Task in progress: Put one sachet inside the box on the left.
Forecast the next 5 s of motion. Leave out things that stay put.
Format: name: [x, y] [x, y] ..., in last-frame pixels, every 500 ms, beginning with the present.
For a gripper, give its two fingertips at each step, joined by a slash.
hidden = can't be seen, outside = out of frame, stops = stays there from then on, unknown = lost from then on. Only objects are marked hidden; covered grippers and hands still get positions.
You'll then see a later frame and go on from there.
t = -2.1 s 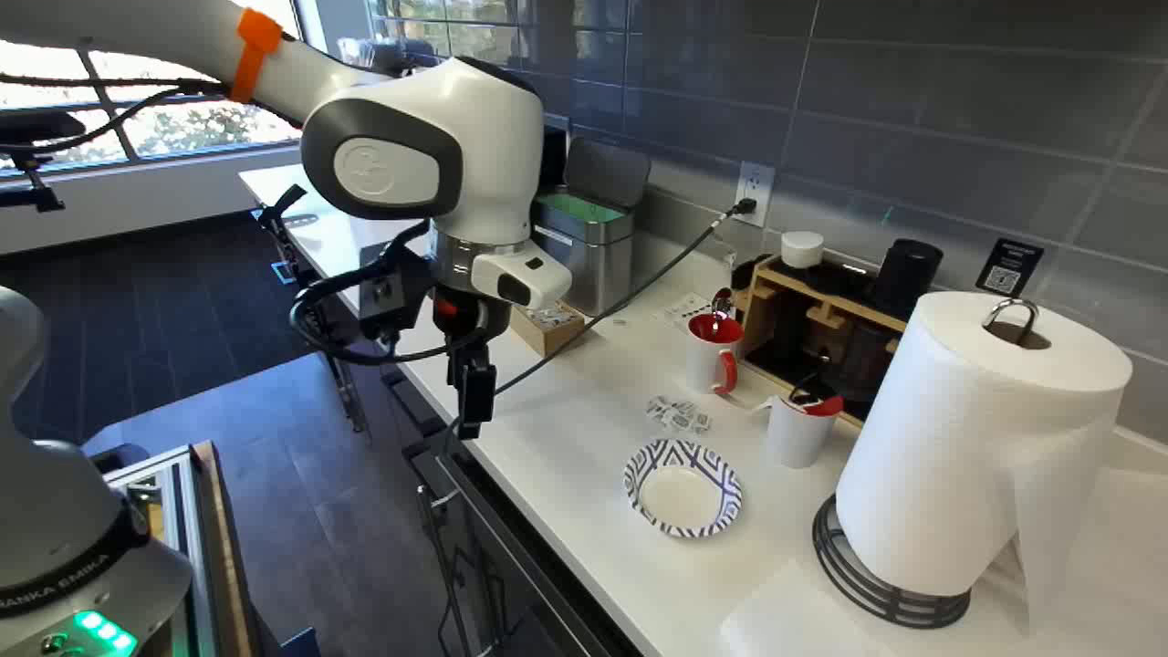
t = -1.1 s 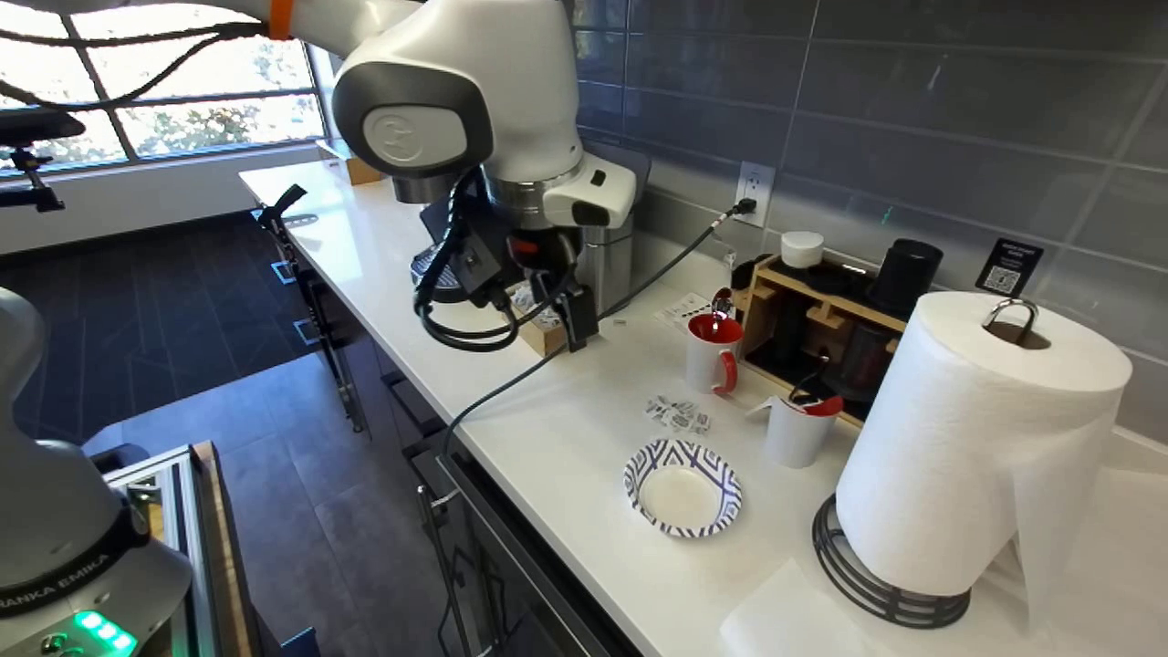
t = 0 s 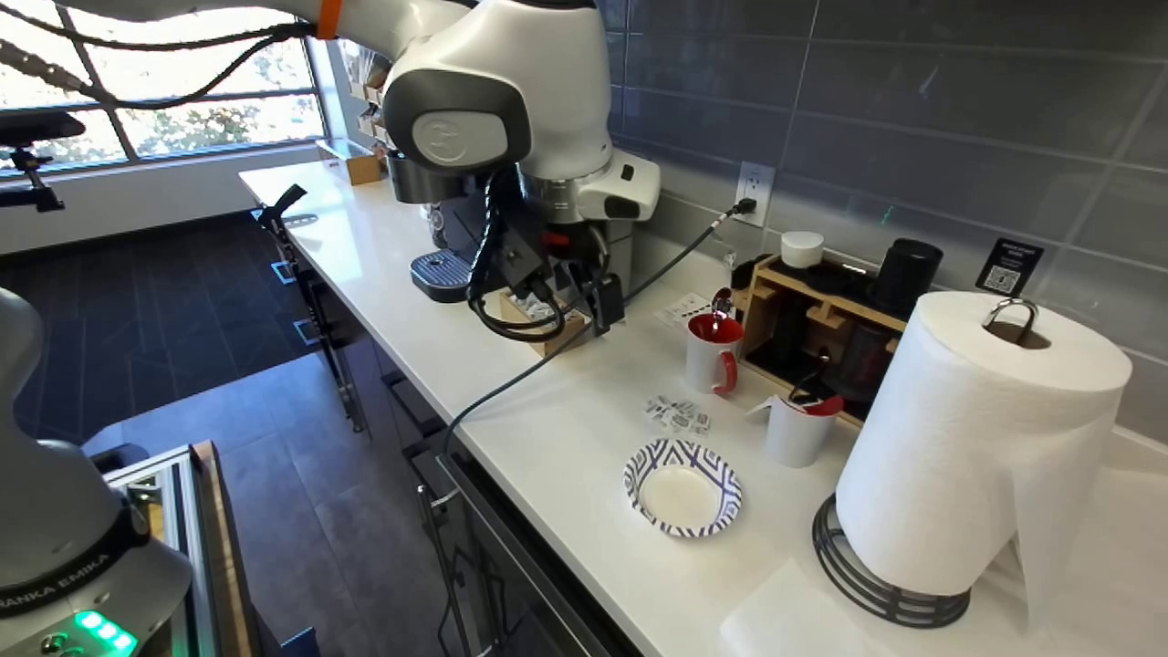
small white printed sachet: [659, 407] [659, 407] [659, 407] [659, 407] [659, 407] [659, 407] [659, 407] [663, 411] [675, 416] [675, 392] [598, 361]
gripper: [600, 333]/[564, 292] [634, 319]/[592, 293] [666, 358]/[619, 344] [670, 360]/[623, 346] [680, 401]/[634, 386] [690, 415]/[646, 396] [691, 429]/[647, 409] [683, 428]/[657, 415] [670, 418]/[668, 417] [672, 388]/[671, 388] [590, 359]/[589, 358]

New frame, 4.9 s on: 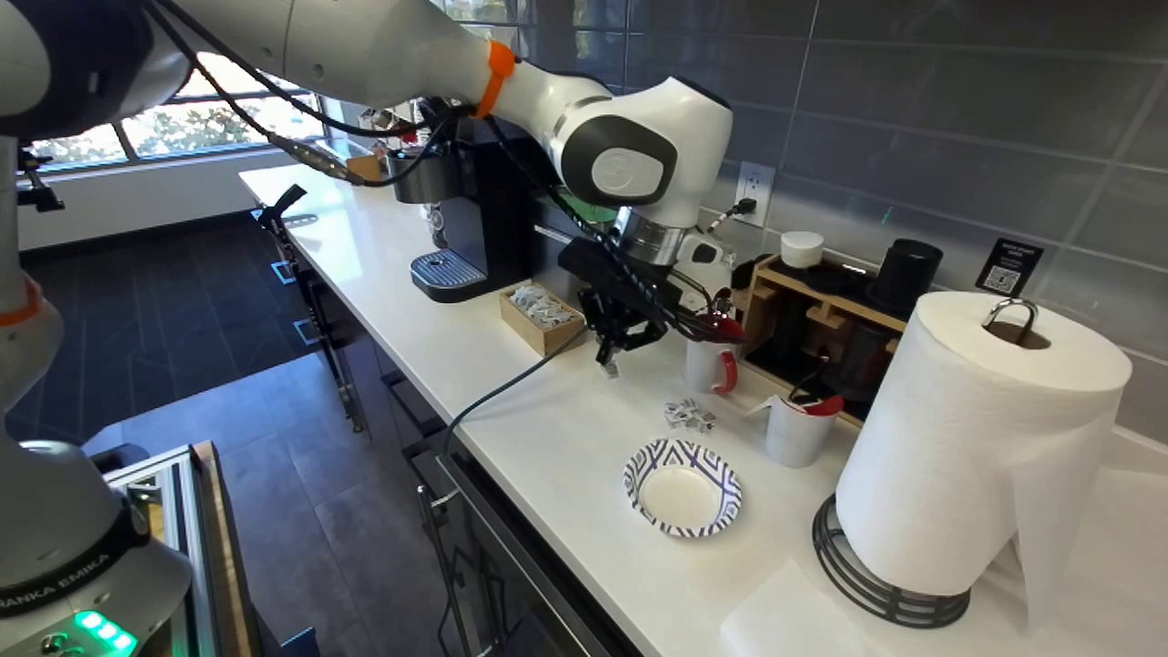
small white printed sachet: [610, 367] [526, 323] [521, 320] [488, 301] [474, 283] [478, 281] [501, 282] [520, 297] [537, 303] [539, 307] [542, 314]
gripper: [604, 363]/[603, 363] [522, 319]/[521, 319] [519, 319]/[518, 318] [481, 298]/[480, 297] [471, 278]/[471, 277] [469, 273]/[469, 272] [504, 272]/[504, 271] [534, 287]/[534, 286] [535, 302]/[535, 301] [534, 308]/[534, 307] [536, 313]/[528, 294]

